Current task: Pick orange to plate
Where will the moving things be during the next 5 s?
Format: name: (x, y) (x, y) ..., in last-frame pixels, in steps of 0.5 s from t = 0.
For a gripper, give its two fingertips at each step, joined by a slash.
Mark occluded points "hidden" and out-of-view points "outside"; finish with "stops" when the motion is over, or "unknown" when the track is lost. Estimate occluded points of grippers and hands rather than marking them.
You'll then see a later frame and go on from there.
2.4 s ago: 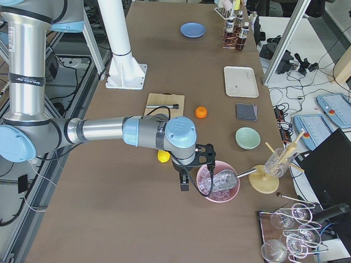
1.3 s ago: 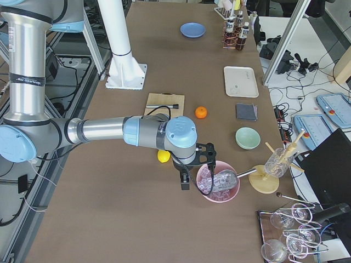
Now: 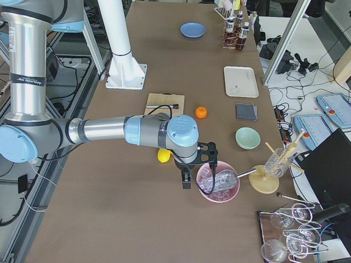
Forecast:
robot's left gripper: outside outside outside outside outside outside (200, 5)/(197, 8) (198, 15)/(196, 19) (195, 22)/(193, 25) (194, 23)/(191, 26) (193, 26)/(190, 29)
robot's right gripper: (187, 162)/(187, 184) (187, 162)/(188, 183) (188, 162)/(188, 183) (188, 161)/(188, 182) (189, 160)/(189, 181) (191, 155)/(192, 175) (198, 144)/(198, 163) (203, 136)/(202, 154) (207, 129)/(206, 147) (210, 124)/(209, 141) (211, 124)/(210, 141)

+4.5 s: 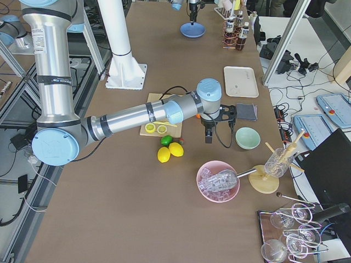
blue plate: (193, 30) (192, 31) (191, 32) (192, 34) (193, 38) (194, 41) (192, 53) (187, 70) (186, 73) (185, 76) (184, 79)
robot's left gripper: (194, 23)/(191, 26) (193, 26)/(190, 29) (192, 28)/(191, 29) (192, 27)/(192, 27) (194, 26)/(194, 26) (195, 35)/(195, 35) (192, 52)/(192, 53) (187, 63)/(187, 63) (185, 66)/(185, 66) (184, 67)/(184, 69) (191, 59)/(191, 63)
robot's right gripper: (210, 124)/(209, 141) (211, 124)/(210, 141) (211, 125)/(210, 141) (211, 124)/(210, 140) (212, 121)/(211, 137) (211, 114)/(210, 129) (212, 105)/(210, 119) (210, 101)/(208, 114) (208, 98)/(205, 111) (207, 98)/(204, 110) (204, 97)/(202, 109)

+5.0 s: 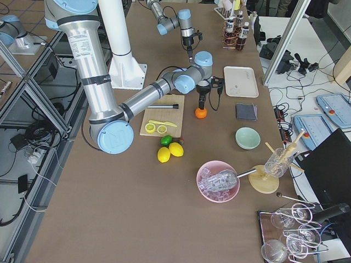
orange fruit: (201, 112) (201, 112) (201, 112) (201, 106) (201, 98) (201, 90) (194, 82) (190, 79) (187, 79) (184, 78) hidden
robot's left gripper: (191, 59)/(192, 62) (195, 56)/(195, 60) (196, 56)/(196, 60) (196, 56)/(196, 60) (196, 56)/(196, 60) (202, 50)/(202, 55) (210, 41)/(208, 46) (213, 37)/(211, 43) (213, 35)/(212, 41) (212, 34)/(210, 39) (209, 23)/(208, 28)
robot's right gripper: (203, 97)/(201, 109) (202, 99)/(201, 110) (203, 105)/(202, 116) (200, 106)/(199, 116) (202, 101)/(201, 109) (200, 85)/(199, 93) (192, 77)/(191, 84) (186, 74)/(186, 81) (184, 75)/(183, 82) (185, 71)/(184, 80) (194, 67)/(192, 77)

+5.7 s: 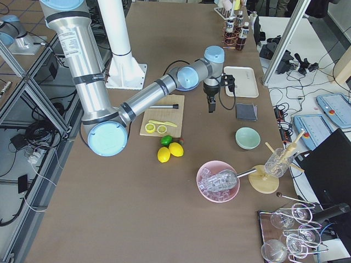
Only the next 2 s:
robot's right gripper: (209, 99)/(211, 112) (206, 146)/(208, 164) (196, 172)/(196, 193) (194, 173)/(193, 194) (194, 173)/(193, 195)

